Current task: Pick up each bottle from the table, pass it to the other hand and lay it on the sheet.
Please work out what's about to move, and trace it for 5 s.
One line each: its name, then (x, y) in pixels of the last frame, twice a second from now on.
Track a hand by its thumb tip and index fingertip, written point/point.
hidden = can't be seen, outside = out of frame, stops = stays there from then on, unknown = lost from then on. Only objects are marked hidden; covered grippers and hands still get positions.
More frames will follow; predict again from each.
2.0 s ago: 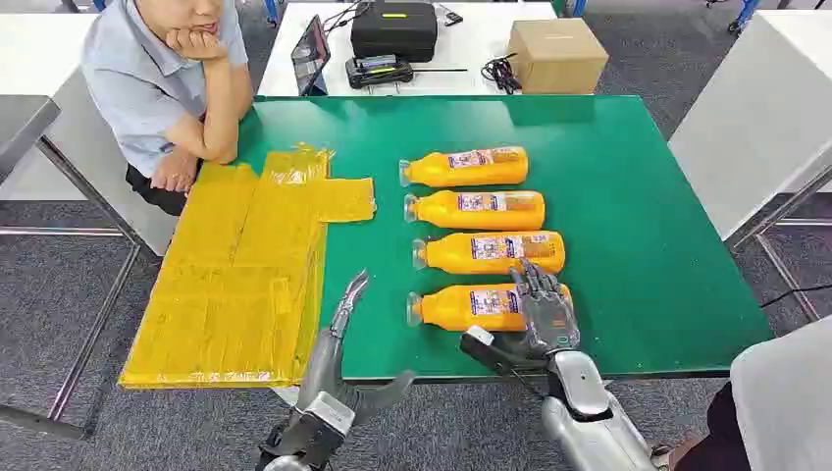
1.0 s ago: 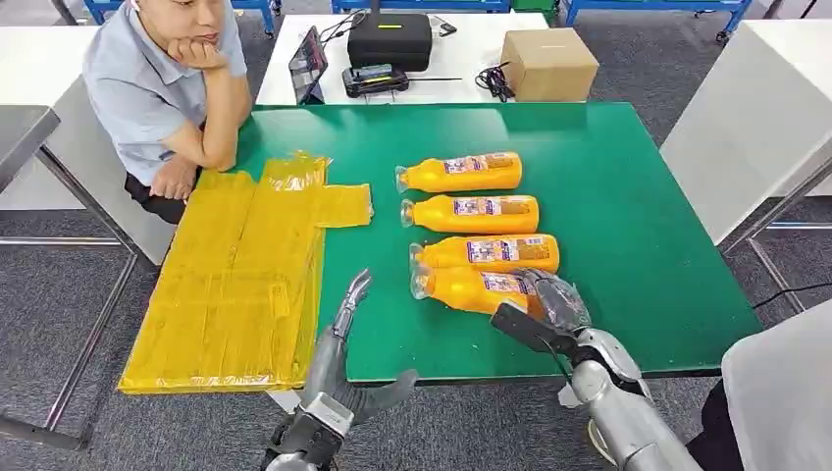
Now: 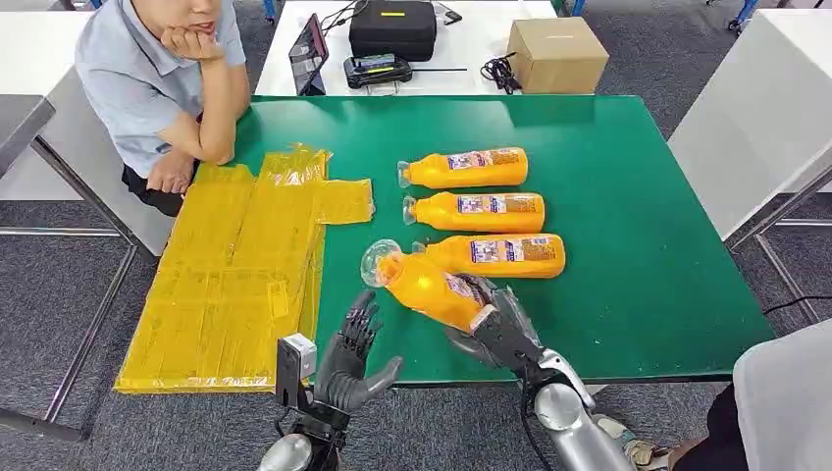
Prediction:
orange detergent bottle: (435, 290) (409, 295) (383, 301) (383, 299) (383, 298) (359, 294) (335, 290) (288, 276) (253, 278) (252, 260) (252, 259)
white handheld controller: hidden hidden hidden hidden hidden hidden hidden (777, 228) (751, 246) (762, 237) (816, 215)
left robot hand: (399, 359)/(370, 291) (400, 338)/(367, 275) (402, 316)/(363, 259) (403, 314)/(365, 262) (404, 311)/(368, 265) (386, 308)/(354, 258) (368, 304)/(339, 250) (325, 298)/(317, 250) (293, 298)/(288, 253) (291, 282)/(286, 235) (291, 282)/(287, 235)
right robot hand: (449, 333)/(465, 276) (428, 335)/(439, 278) (408, 337)/(413, 280) (406, 340)/(412, 280) (403, 342)/(411, 281) (418, 333)/(432, 276) (433, 324)/(452, 271) (436, 315)/(444, 267) (414, 322)/(438, 263) (402, 335)/(434, 260) (404, 337)/(435, 260)
human hand (operator with red bracelet) on the right: outside outside outside outside outside outside outside (761, 183)/(715, 207) (717, 194)/(674, 222) (729, 190)/(686, 214) (814, 172)/(775, 183)

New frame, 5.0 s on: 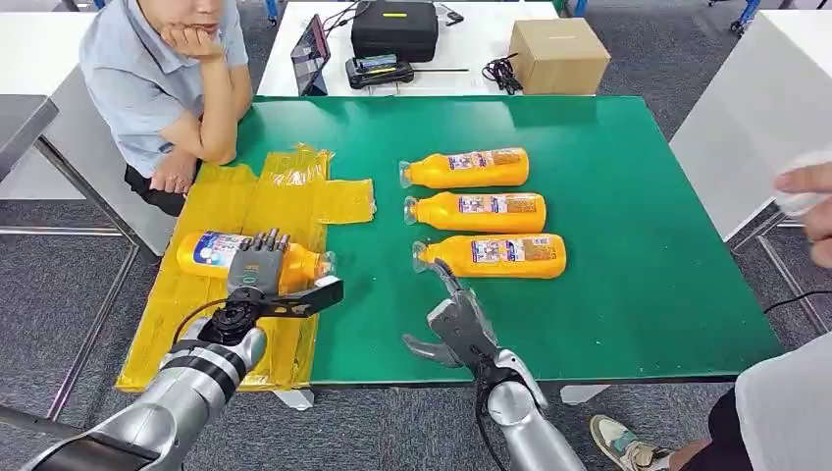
orange detergent bottle: (252, 259) (251, 259) (251, 259) (251, 259) (251, 259) (249, 214) (260, 165) (268, 152) stops
orange detergent bottle: (491, 255) (491, 255) (491, 255) (495, 290) (495, 296) (495, 295) (495, 295) (495, 295) (495, 294) (497, 286) (496, 283)
white handheld controller: (816, 215) hidden hidden hidden hidden hidden hidden hidden (823, 88) (820, 88) (827, 90)
left robot hand: (291, 282)/(287, 235) (312, 289)/(307, 239) (347, 317)/(316, 241) (358, 338)/(301, 252) (363, 343)/(300, 253) (369, 346)/(308, 252) (376, 348)/(317, 253) (380, 350)/(324, 256) stops
right robot hand: (404, 337)/(435, 260) (413, 344)/(449, 265) (472, 334)/(491, 264) (515, 331)/(523, 264) (530, 332)/(527, 268) (533, 328)/(524, 261) (530, 326)/(519, 260) (533, 325)/(526, 258) (536, 324)/(529, 258) (538, 319)/(534, 264) (537, 317)/(535, 264)
human hand (seated person's reaching hand) on the left: (161, 31)/(169, 27) (159, 29)/(170, 23) (407, 195)/(417, 210) (433, 268)/(438, 288) (346, 249)/(340, 277) (280, 192)/(278, 219) (274, 146)/(283, 166) (235, 51)/(247, 65) (229, 21)/(247, 34) (199, 3)/(214, 4) (160, 11)/(171, 9)
human hand (operator with red bracelet) on the right: (814, 172)/(775, 183) outside outside outside outside outside outside outside (829, 59)/(815, 73) (827, 55)/(809, 74) (830, 60)/(820, 73)

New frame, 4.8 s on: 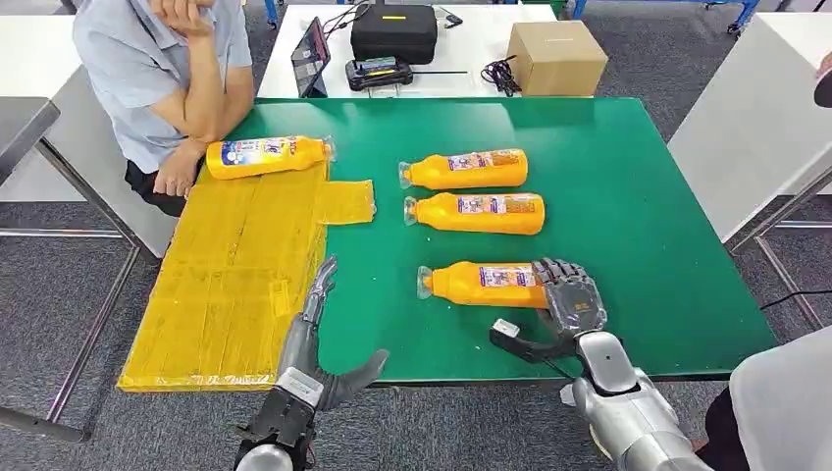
orange detergent bottle: (498, 284) (493, 282) (476, 276) (439, 272) (408, 273) (387, 276) (373, 280) (369, 280) (360, 281) (351, 282) (308, 273)
left robot hand: (386, 351)/(334, 258) (378, 344)/(324, 255) (383, 353)/(343, 273) (393, 348)/(357, 278) (397, 332)/(355, 266) (398, 318)/(354, 252) (395, 307)/(351, 235) (385, 297)/(351, 243) (379, 304)/(349, 243) (373, 312)/(347, 242) (338, 299)/(323, 240)
right robot hand: (539, 317)/(536, 263) (533, 317)/(535, 265) (519, 315)/(517, 262) (480, 311)/(482, 254) (449, 312)/(452, 254) (434, 315)/(432, 257) (422, 319)/(417, 260) (415, 321)/(411, 264) (416, 327)/(422, 265) (418, 333)/(433, 266) (424, 325)/(438, 260)
human hand (seated person's reaching hand) on the left: (155, 6)/(166, 5) (169, 17)/(178, 14) (171, 22)/(179, 17) (167, 24)/(175, 19) (166, 25)/(174, 21) (165, 25)/(173, 22) (165, 25)/(173, 21) (165, 25)/(173, 21) (162, 27)/(169, 23) stops

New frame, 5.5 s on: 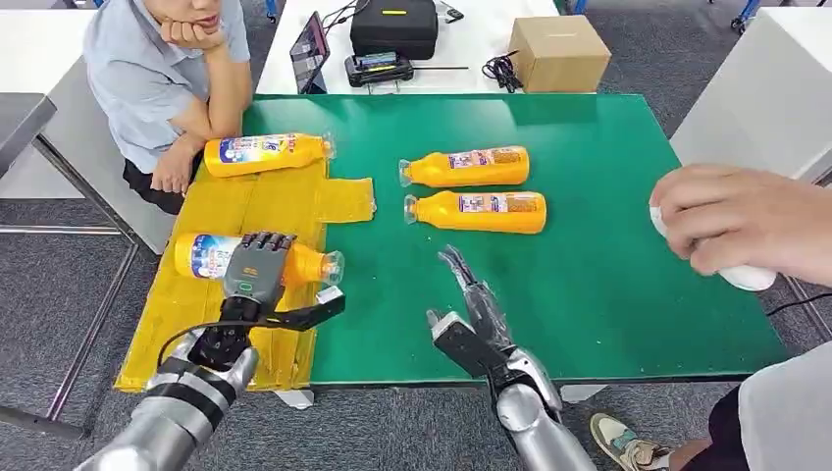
orange detergent bottle: (256, 260) (247, 263) (250, 258) (250, 256) (250, 255) (250, 254) (250, 254) (250, 254) (247, 236) (246, 217) (249, 206)
orange detergent bottle: (476, 212) (476, 212) (476, 212) (477, 212) (478, 212) (480, 212) (505, 266) (511, 287) stops
white handheld controller: (712, 239) (709, 223) (770, 216) hidden hidden hidden hidden hidden hidden hidden hidden
left robot hand: (296, 281)/(294, 237) (289, 284)/(286, 237) (293, 280)/(290, 234) (319, 307)/(302, 240) (346, 334)/(314, 246) (373, 360)/(326, 252) (382, 363)/(332, 257) (394, 365)/(344, 259) (403, 367)/(359, 260) (408, 369)/(367, 261) (411, 369)/(371, 261)
right robot hand: (430, 314)/(441, 252) (408, 323)/(435, 247) (410, 332)/(434, 251) (444, 334)/(471, 257) (478, 335)/(509, 262) (512, 337)/(546, 268) (539, 319)/(564, 245) (538, 308)/(554, 239) (535, 307)/(543, 246) (537, 309)/(545, 253) (538, 309)/(547, 257)
human hand (seated person's reaching hand) on the left: (160, 29)/(168, 25) (165, 25)/(173, 21) (160, 26)/(168, 22) (256, 85)/(257, 91) (351, 145)/(346, 159) (447, 204)/(435, 228) (455, 238)/(446, 259) (343, 186)/(338, 210) (249, 184)/(234, 208) (213, 163)/(199, 181) (175, 83)/(175, 92)
human hand (operator with red bracelet) on the right: (689, 176)/(651, 203) (682, 165)/(646, 191) (745, 148)/(703, 173) outside outside outside outside outside outside outside outside

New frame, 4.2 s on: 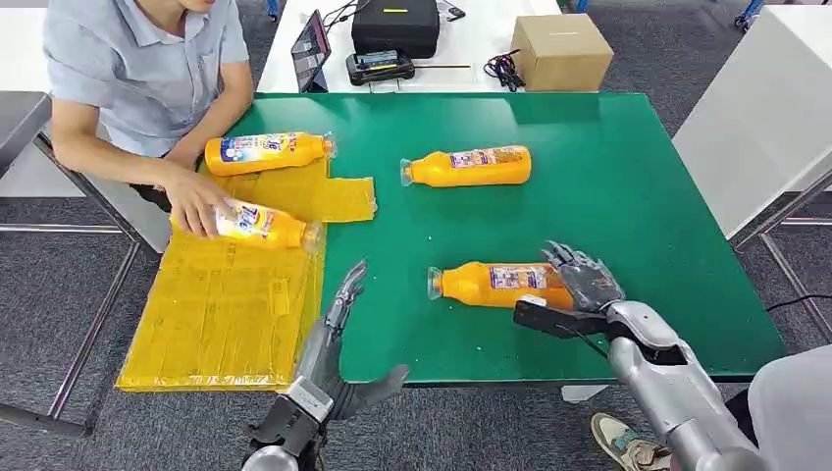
orange detergent bottle: (244, 224) (247, 213) (250, 202) (252, 195) stops
orange detergent bottle: (510, 285) (513, 283) (516, 282) (514, 280) (504, 276) (458, 266) (427, 261) (398, 265) (369, 270) (364, 267) (365, 261)
left robot hand: (406, 368)/(364, 261) (409, 369)/(369, 261) (413, 369)/(373, 261) (405, 359)/(363, 259) (380, 332)/(331, 252) (384, 343)/(353, 280) (381, 327)/(356, 266) (380, 308)/(360, 251) (380, 290)/(364, 236) (386, 287)/(360, 233) (394, 288)/(354, 234)
right robot hand: (536, 308)/(543, 250) (537, 309)/(545, 254) (539, 309)/(547, 259) (539, 313)/(546, 262) (537, 321)/(541, 264) (496, 316)/(500, 254) (465, 315)/(469, 251) (439, 321)/(441, 254) (412, 327)/(414, 258) (407, 334)/(408, 265) (408, 342)/(408, 273)
human hand (seated person's reaching hand) on the left: (235, 211)/(214, 234) (197, 131)/(189, 146) (159, 52)/(165, 57) (145, 10)/(157, 9) (168, 26)/(175, 21) (162, 28)/(170, 24) stops

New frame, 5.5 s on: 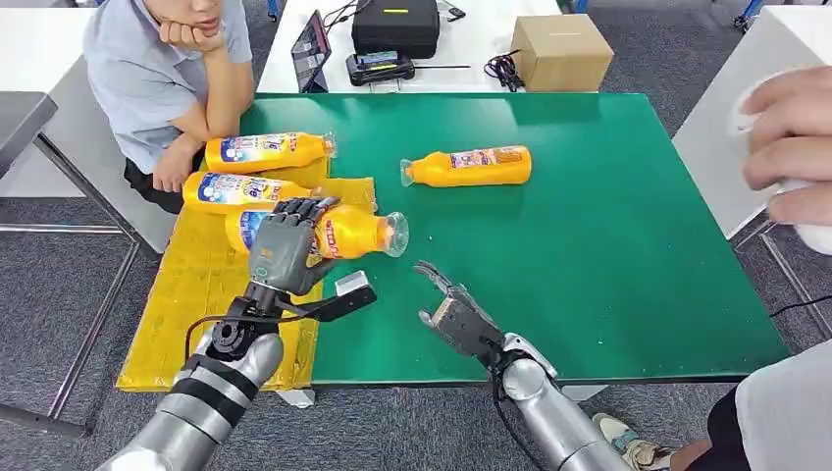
orange detergent bottle: (313, 232) (269, 238) (255, 253) (252, 257) (252, 256) (252, 255) (252, 255) (252, 255) (252, 255) (250, 251) (242, 235)
orange detergent bottle: (467, 168) (467, 168) (467, 168) (467, 168) (467, 168) (467, 168) (470, 182) (482, 246) (486, 274) (489, 296) (489, 293)
white handheld controller: (790, 163) (698, 199) (657, 222) (693, 207) hidden hidden hidden hidden hidden hidden hidden
left robot hand: (330, 263)/(337, 200) (302, 258)/(300, 216) (291, 268)/(287, 226) (287, 270)/(281, 228) (303, 276)/(311, 217) (336, 292)/(330, 223) (332, 332)/(245, 250) (324, 335)/(234, 259) (326, 330)/(243, 255) (330, 326)/(252, 250) (339, 323)/(263, 246)
right robot hand: (421, 314)/(416, 265) (400, 337)/(407, 265) (398, 347)/(403, 269) (398, 349)/(404, 270) (406, 362)/(416, 286) (431, 373)/(448, 298) (486, 344)/(528, 278) (519, 316)/(566, 253) (519, 323)/(551, 254) (515, 327)/(532, 255) (501, 324)/(508, 254)
human hand (seated person's reaching hand) on the left: (159, 29)/(166, 25) (160, 27)/(168, 23) (160, 27)/(168, 23) (160, 27)/(168, 23) (160, 27)/(168, 23) (232, 42)/(243, 43) (426, 180)/(420, 199) (425, 245)/(410, 262) (350, 245)/(337, 267) (288, 241)/(275, 267) (274, 226)/(260, 251)
human hand (operator with red bracelet) on the right: (788, 81)/(742, 109) (676, 131)/(641, 164) (639, 164)/(605, 191) (684, 142)/(646, 163) outside outside outside outside outside outside outside

